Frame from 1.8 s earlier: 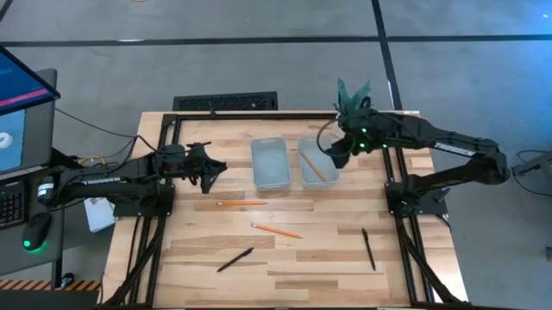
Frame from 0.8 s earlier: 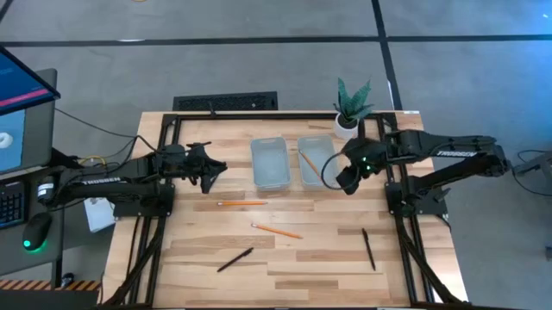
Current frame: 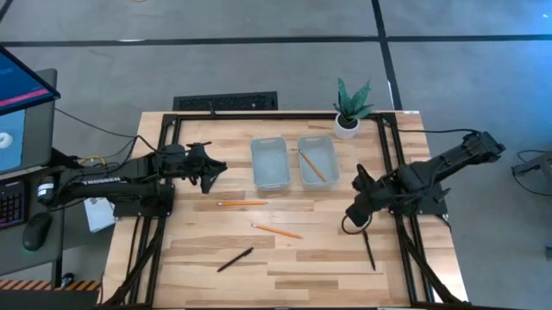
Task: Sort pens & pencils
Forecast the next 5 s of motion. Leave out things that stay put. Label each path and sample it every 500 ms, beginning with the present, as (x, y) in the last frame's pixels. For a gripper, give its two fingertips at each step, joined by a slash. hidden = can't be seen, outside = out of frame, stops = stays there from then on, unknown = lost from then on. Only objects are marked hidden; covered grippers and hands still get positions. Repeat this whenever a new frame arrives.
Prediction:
robot's right gripper: (355, 208)/(360, 203) (356, 219)/(366, 212) (365, 227)/(377, 222) (357, 236)/(370, 233) (356, 239)/(368, 236) (359, 241)/(371, 238) (358, 240)/(370, 237) (356, 238)/(368, 235) stops

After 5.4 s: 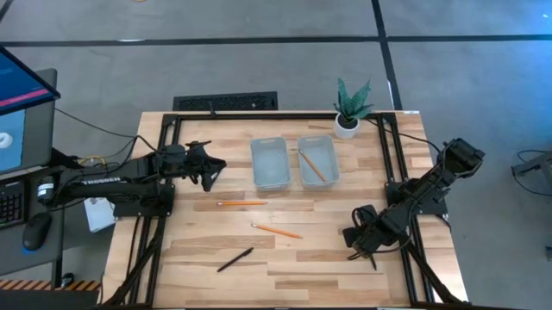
black pen: (369, 250) (365, 248) (361, 246) (348, 237) (323, 205) (297, 176) (283, 166) (273, 160) (279, 165) stops
robot's right gripper: (359, 236)/(365, 234) (360, 236)/(364, 235) (357, 236)/(361, 235) (339, 225)/(343, 223) (311, 194)/(315, 191) (287, 161)/(290, 158) (278, 144)/(281, 142) (268, 146)/(271, 144) (271, 156)/(274, 154) (275, 156)/(278, 155) (275, 157)/(278, 155)

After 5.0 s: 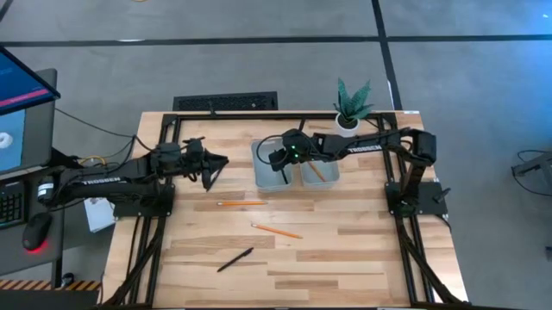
robot's left gripper: (228, 158)/(229, 160) (228, 159)/(229, 161) (228, 159)/(229, 161) (228, 158)/(229, 161) (229, 159)/(230, 162) (228, 156)/(230, 162) (216, 163)/(219, 168) (211, 163)/(216, 166) (209, 172)/(215, 175) (207, 177)/(213, 180) (213, 176)/(218, 179)
robot's right gripper: (275, 157)/(278, 155) (273, 157)/(279, 155) (275, 145)/(280, 141) (304, 154)/(309, 149) (320, 171)/(325, 164) (341, 168)/(346, 161) (350, 169)/(354, 163) (349, 166)/(354, 161) (347, 167)/(352, 161) (344, 169)/(349, 163) (344, 170)/(348, 164)

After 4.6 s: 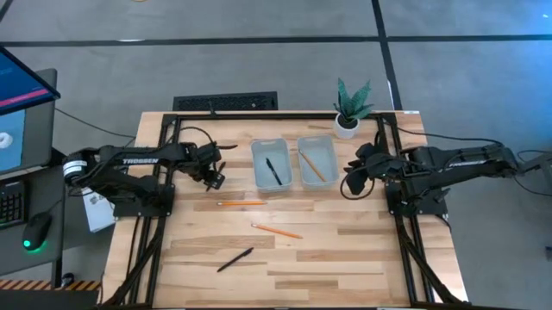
robot's left gripper: (207, 178)/(213, 181) (213, 175)/(218, 178) (215, 172)/(221, 174) (211, 176)/(216, 179) (216, 171)/(221, 174) (216, 171)/(221, 175) (214, 175)/(219, 179) (214, 174)/(219, 178) (216, 176)/(218, 177) (217, 176)/(218, 177) (228, 172)/(229, 173)

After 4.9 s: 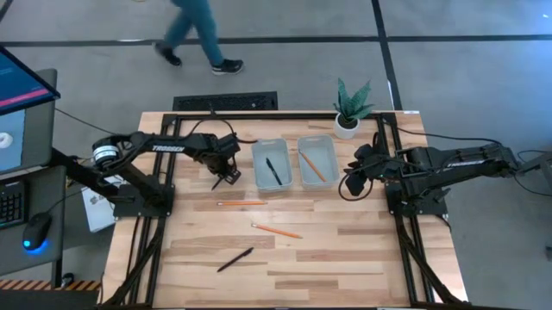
black pen: (223, 176) (229, 166) (246, 161) (264, 161) (271, 167) (271, 167) (274, 173) (273, 174) (267, 172) stops
robot's left gripper: (225, 174)/(226, 175) (229, 165)/(230, 166) (244, 157)/(245, 158) (270, 159)/(271, 161) (272, 164)/(274, 165) (273, 164)/(274, 165) (272, 165)/(274, 167) (272, 164)/(274, 166) (280, 153)/(282, 156) (268, 127)/(270, 130) (227, 113)/(230, 116)

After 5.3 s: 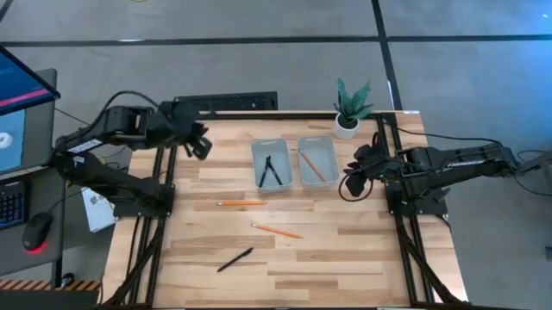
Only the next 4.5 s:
robot's left gripper: (203, 125)/(207, 128) (204, 159)/(207, 162) (212, 178)/(215, 181) (219, 179)/(222, 186) (226, 185)/(227, 195) (222, 191)/(222, 200) (221, 197)/(222, 206) stops

